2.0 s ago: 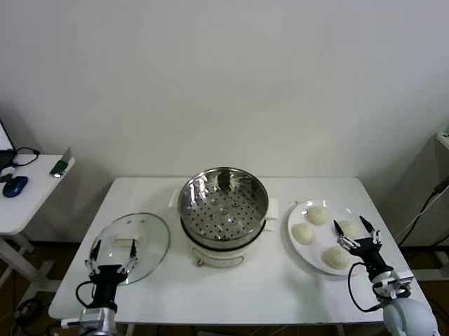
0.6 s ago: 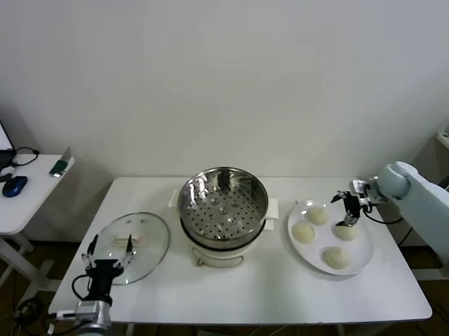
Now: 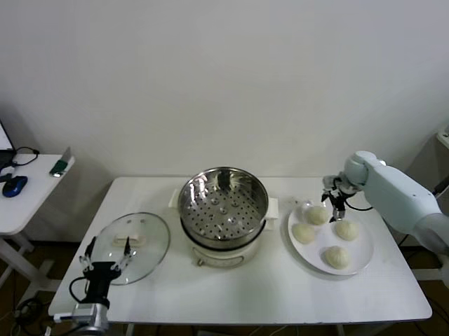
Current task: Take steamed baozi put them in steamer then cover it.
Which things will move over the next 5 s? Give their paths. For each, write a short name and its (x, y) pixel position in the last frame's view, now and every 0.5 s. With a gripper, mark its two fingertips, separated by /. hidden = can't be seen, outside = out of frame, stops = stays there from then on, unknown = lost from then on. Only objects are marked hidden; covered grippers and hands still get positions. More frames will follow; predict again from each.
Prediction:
white baozi: (318, 215) (317, 214) (317, 213) (315, 202) (287, 171) (245, 168) (230, 181) (224, 196) stops
robot's left gripper: (95, 237)/(127, 238) (95, 240)/(127, 240) (95, 241)/(127, 242) (94, 242)/(127, 242) (96, 245)/(129, 246) (96, 245)/(129, 246) (97, 246)/(130, 247) (98, 248)/(131, 249) (99, 247)/(132, 249) (103, 246)/(136, 248) (103, 249)/(135, 251)
robot's right gripper: (323, 204)/(331, 224) (318, 206)/(325, 226) (319, 205)/(326, 222) (309, 186)/(321, 202) (269, 157)/(289, 168) (225, 168)/(247, 172) (216, 190)/(237, 190) (213, 193)/(238, 193) (233, 172)/(259, 178) (287, 171)/(303, 192) (314, 205)/(322, 227)

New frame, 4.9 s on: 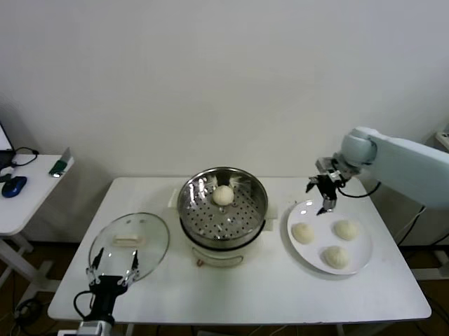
white baozi: (303, 233) (303, 233) (303, 233) (302, 221) (285, 185) (247, 173) (209, 193) (205, 208) (206, 214) stops
robot's right gripper: (313, 201)/(322, 224) (307, 220)/(313, 242) (305, 225)/(310, 244) (304, 214)/(308, 232) (282, 166)/(285, 184) (230, 159)/(233, 177) (208, 190)/(212, 208) (207, 201)/(213, 222) (212, 194)/(220, 217) (262, 178)/(272, 201) (318, 208)/(330, 232)

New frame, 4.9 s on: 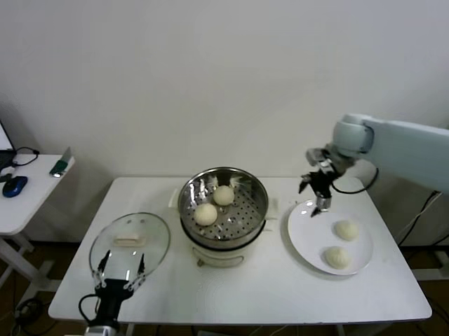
white baozi: (337, 258) (337, 258) (337, 256) (333, 242) (326, 210) (281, 176) (237, 199) (233, 210) (231, 219) (229, 228) (229, 228)
robot's right gripper: (313, 202)/(324, 226) (335, 236)/(348, 261) (335, 245)/(347, 269) (334, 244)/(344, 262) (317, 193)/(333, 207) (265, 171)/(286, 178) (226, 203)/(248, 203) (220, 228)/(243, 225) (217, 221)/(245, 219) (247, 184)/(271, 198) (313, 184)/(326, 207)

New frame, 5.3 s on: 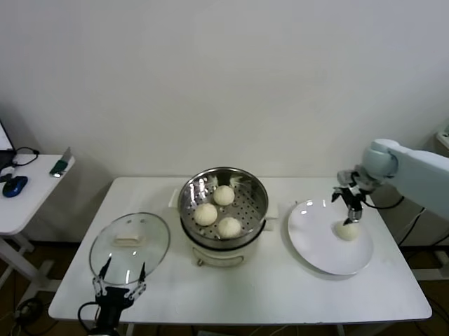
white baozi: (347, 230) (347, 230) (346, 230) (345, 227) (333, 207) (291, 172) (252, 180) (242, 200) (244, 208) stops
robot's left gripper: (110, 257)/(143, 262) (109, 261)/(142, 265) (110, 262)/(142, 266) (110, 263)/(142, 267) (112, 260)/(145, 264) (119, 257)/(151, 262) (119, 255)/(151, 261) (118, 256)/(150, 261) (118, 256)/(150, 261) (119, 255)/(151, 261) (118, 250)/(150, 256)
robot's right gripper: (339, 206)/(349, 229) (350, 218)/(358, 241) (348, 218)/(356, 240) (347, 222)/(354, 239) (333, 197)/(338, 214) (288, 160)/(291, 177) (249, 175)/(253, 192) (246, 196)/(251, 213) (247, 197)/(253, 218) (246, 187)/(252, 210) (254, 163)/(255, 188)

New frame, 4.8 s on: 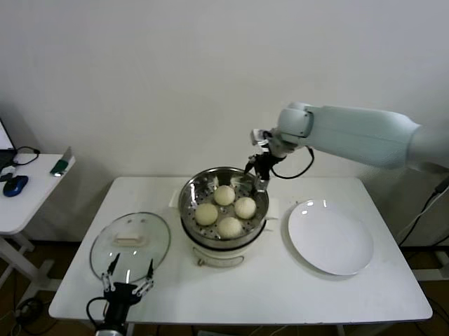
glass lid with white handle: (130, 248) (130, 248) (130, 248) (130, 248) (130, 248) (130, 248) (130, 248) (129, 246) (125, 239) (118, 224) (111, 209)
robot's left gripper: (119, 253)/(151, 259) (116, 248)/(148, 253) (104, 240)/(137, 246) (105, 228)/(129, 243) (120, 229)/(130, 246) (122, 225)/(128, 242) (123, 217)/(127, 233) (128, 218)/(130, 228) (126, 220)/(126, 222) (112, 210)/(112, 211) (99, 182)/(100, 184)
robot's right gripper: (249, 172)/(253, 195) (264, 158)/(258, 182) (289, 156)/(272, 174) (317, 174)/(295, 183) (339, 203)/(315, 206) (346, 215)/(322, 217) (348, 220)/(324, 223) (349, 223)/(324, 227) (348, 224)/(323, 228) (348, 223)/(324, 228) (344, 222)/(320, 228)

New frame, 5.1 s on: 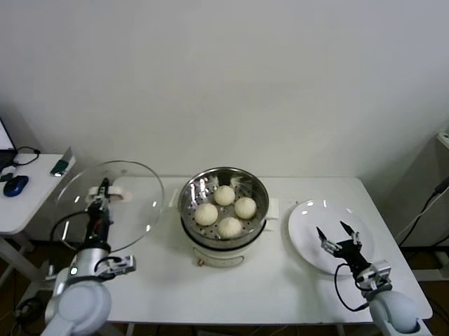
glass lid with white handle: (109, 207) (156, 202) (200, 199) (214, 200) (220, 201) (224, 203) stops
robot's left gripper: (104, 179)/(105, 181) (151, 174)/(151, 176) (199, 169)/(199, 170) (219, 173)/(219, 175) (223, 176)/(223, 178) (223, 177)/(223, 178) (223, 178)/(223, 180) (217, 176)/(219, 187) (199, 178)/(207, 199) (137, 187)/(159, 204) (120, 208)/(150, 214)
robot's right gripper: (342, 222)/(318, 228) (340, 224)/(316, 230) (350, 226)/(326, 232) (355, 224)/(331, 229) (356, 220)/(332, 225) (356, 220)/(332, 226) (355, 221)/(331, 227) (356, 222)/(331, 228) (355, 219)/(331, 225) (351, 218)/(327, 225) (350, 214)/(325, 221)

